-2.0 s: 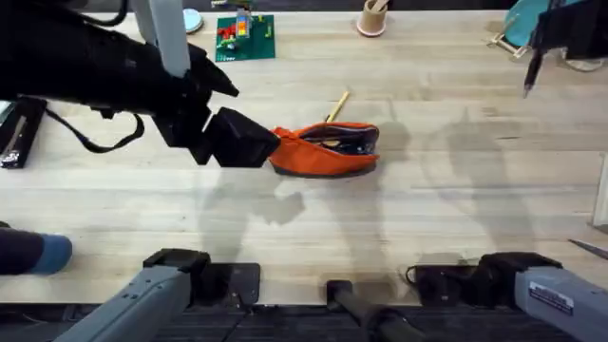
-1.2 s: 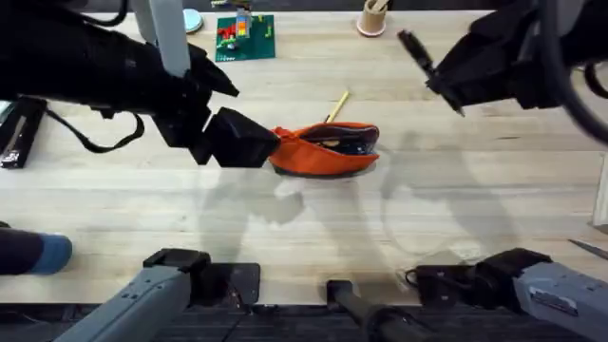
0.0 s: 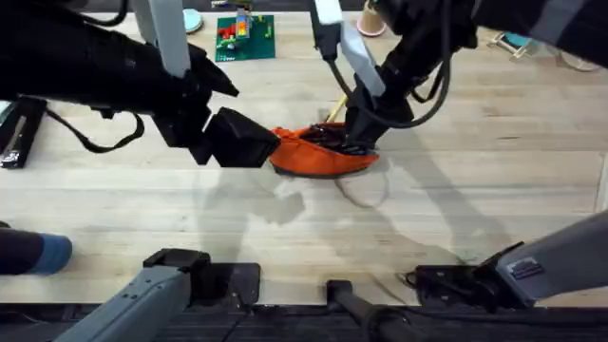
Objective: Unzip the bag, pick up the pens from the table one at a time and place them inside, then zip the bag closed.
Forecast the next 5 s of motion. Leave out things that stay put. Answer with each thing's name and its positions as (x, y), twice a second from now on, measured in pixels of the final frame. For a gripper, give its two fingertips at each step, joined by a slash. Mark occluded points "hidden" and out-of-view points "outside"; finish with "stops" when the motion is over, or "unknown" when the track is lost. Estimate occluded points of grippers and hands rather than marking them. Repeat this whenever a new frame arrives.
robot's left gripper: (239, 93)/(276, 134) (239, 93)/(276, 134) (239, 93)/(276, 134) (239, 93)/(276, 134) (239, 93)/(276, 134) (239, 87)/(277, 128) (227, 78)/(273, 109) (216, 65)/(272, 84) (247, 36)/(300, 50) (279, 29)/(329, 47) (301, 53)/(343, 74)
robot's right gripper: (345, 139)/(345, 139) (343, 145)/(343, 145) (345, 159)/(340, 134) (345, 163)/(338, 128) (339, 131)/(344, 94) (358, 88)/(383, 67) (387, 61)/(429, 55) (391, 61)/(434, 54) stops

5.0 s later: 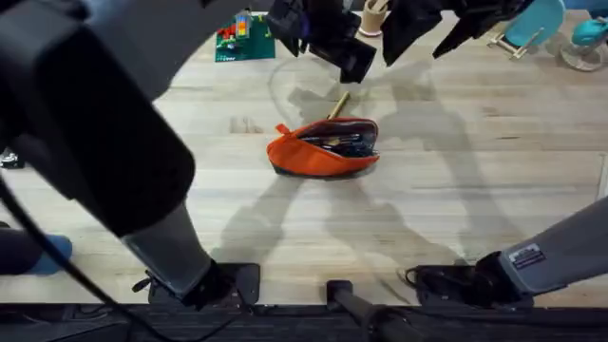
tan pen with black clip: (331, 117) (331, 117) (331, 117) (331, 117) (331, 116) (331, 112) (330, 105) (329, 96) (326, 83) (321, 72) (316, 66)
robot's left gripper: (301, 53)/(343, 74) (312, 53)/(353, 73) (317, 83)/(352, 100) (328, 87)/(360, 104) (328, 95)/(356, 111) (342, 104)/(342, 104) (339, 104)/(339, 104) (342, 81)/(342, 81) (338, 70)/(338, 70) (332, 61)/(332, 61) (328, 53)/(328, 53)
robot's right gripper: (390, 58)/(434, 51) (395, 48)/(440, 41) (396, 51)/(442, 44) (404, 47)/(450, 43) (404, 47)/(451, 43) (404, 47)/(451, 43) (412, 23)/(461, 18) (416, 20)/(466, 14) (418, 58)/(467, 44) (436, 95)/(487, 75) (440, 122)/(489, 99)

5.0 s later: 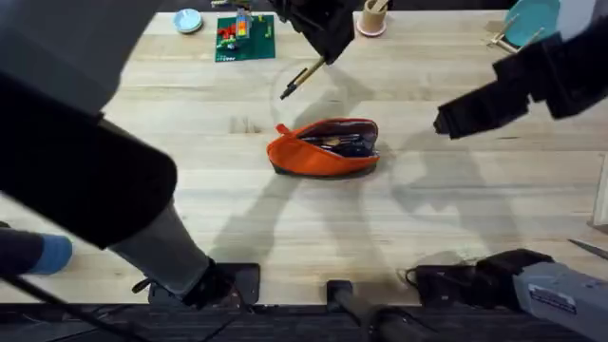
tan pen with black clip: (316, 66) (320, 85) (334, 86) (346, 89) (347, 105) (349, 120) (344, 125) (339, 133) (336, 137) (332, 138) (331, 139)
robot's left gripper: (328, 53)/(328, 53) (338, 74)/(338, 75) (352, 79)/(352, 80) (367, 83)/(367, 84) (367, 104)/(367, 104) (366, 115)/(366, 115) (362, 122)/(362, 123) (354, 133)/(354, 133) (352, 135)/(353, 135) (347, 120)/(359, 152) (345, 115)/(361, 147)
robot's right gripper: (440, 122)/(489, 99) (456, 150)/(507, 124) stops

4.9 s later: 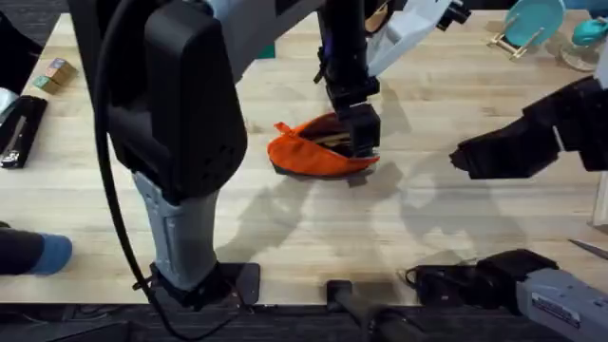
robot's left gripper: (345, 120)/(360, 151) (345, 77)/(367, 119) (303, 45)/(337, 94) (253, 55)/(295, 101) (218, 104)/(262, 135) (212, 95)/(251, 123) (233, 111)/(257, 135) (222, 115)/(238, 138) stops
robot's right gripper: (456, 153)/(507, 127) (456, 153)/(507, 127) (454, 153)/(504, 128) (451, 147)/(501, 122) (433, 125)/(481, 104) (394, 99)/(442, 71) (338, 84)/(383, 53) (294, 101)/(337, 66) (271, 120)/(310, 84) (267, 133)/(303, 100) (268, 142)/(302, 112)

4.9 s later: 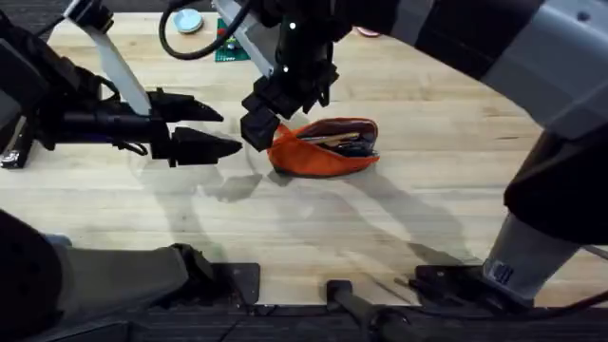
robot's left gripper: (223, 118)/(239, 139) (223, 118)/(239, 139) (223, 118)/(239, 139) (223, 118)/(239, 139) (222, 120)/(238, 141) (222, 120)/(238, 141) (222, 120)/(238, 141) (223, 116)/(239, 136) (225, 96)/(239, 109) (225, 100)/(239, 114) (229, 106)/(242, 126)
robot's right gripper: (267, 141)/(302, 110) (268, 143)/(300, 115) (262, 137)/(294, 111) (269, 131)/(301, 105) (271, 137)/(301, 112) (286, 129)/(288, 128) (290, 129)/(290, 129) (284, 115)/(284, 115) stops

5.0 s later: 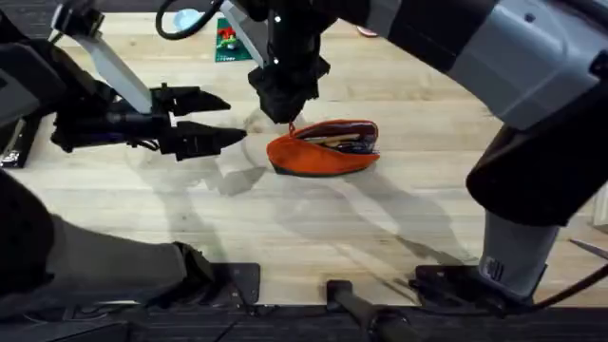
robot's left gripper: (229, 106)/(242, 126) (258, 113)/(265, 137) (271, 120)/(275, 141) (291, 136)/(292, 153) (291, 143)/(291, 143) stops
robot's right gripper: (287, 117)/(287, 117) (287, 117)/(287, 117) (287, 117)/(287, 117) (287, 117)/(287, 117) (290, 119)/(290, 119) (290, 119)/(290, 119) (283, 112)/(284, 112) (287, 112)/(287, 112) (286, 119)/(286, 119) (301, 122)/(301, 122) (310, 121)/(310, 120)

